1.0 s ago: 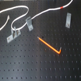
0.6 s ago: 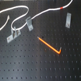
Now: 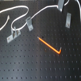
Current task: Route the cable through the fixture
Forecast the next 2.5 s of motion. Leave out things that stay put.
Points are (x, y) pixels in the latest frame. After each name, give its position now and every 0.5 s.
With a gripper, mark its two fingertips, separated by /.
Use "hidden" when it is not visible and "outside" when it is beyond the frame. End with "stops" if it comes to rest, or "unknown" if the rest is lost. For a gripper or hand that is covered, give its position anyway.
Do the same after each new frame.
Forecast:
white cable with red marker: (33, 16) (34, 15) (34, 14) (34, 14) (34, 13) (33, 13)
robot gripper: (76, 1)/(77, 0) (73, 3)/(74, 3) (68, 6)/(70, 5) (67, 9)/(69, 8) (66, 12)/(68, 11) (65, 15)/(67, 14)

